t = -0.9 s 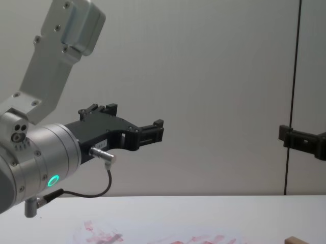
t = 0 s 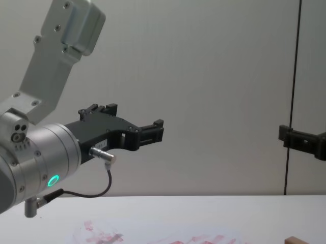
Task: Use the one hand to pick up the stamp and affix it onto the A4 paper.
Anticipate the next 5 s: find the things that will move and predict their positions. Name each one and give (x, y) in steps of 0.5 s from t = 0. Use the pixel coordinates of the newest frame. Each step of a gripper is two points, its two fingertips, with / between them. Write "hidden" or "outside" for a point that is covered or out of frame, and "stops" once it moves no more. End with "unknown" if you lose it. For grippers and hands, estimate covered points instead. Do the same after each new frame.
wooden stamp: (298, 243) (298, 243) (298, 243) (298, 243) (298, 243) (298, 243) (298, 243) (295, 240) (282, 220) (272, 203) hidden
right gripper: (282, 132)/(325, 117) (286, 135)/(325, 120) (299, 173)/(325, 157) (295, 215)/(325, 198) (285, 240)/(325, 223) (279, 243)/(320, 235) (285, 243)/(312, 240) (289, 240)/(303, 239) (275, 217)/(290, 214) (258, 203)/(274, 198) (230, 222)/(246, 219)

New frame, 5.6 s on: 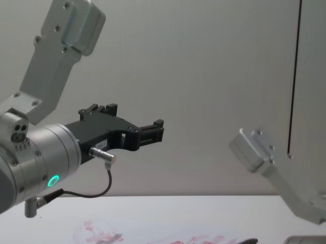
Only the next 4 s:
wooden stamp: hidden hidden (205, 229) (241, 205) (279, 212) (288, 227) (288, 237) (289, 241) (289, 243)
right gripper: (196, 243)/(212, 243) (197, 243)/(213, 243) (197, 232)/(213, 228) (234, 201)/(251, 197) (272, 208)/(287, 203) (280, 224)/(296, 218) (279, 234)/(296, 228) (276, 239)/(299, 230) (274, 242)/(301, 232)

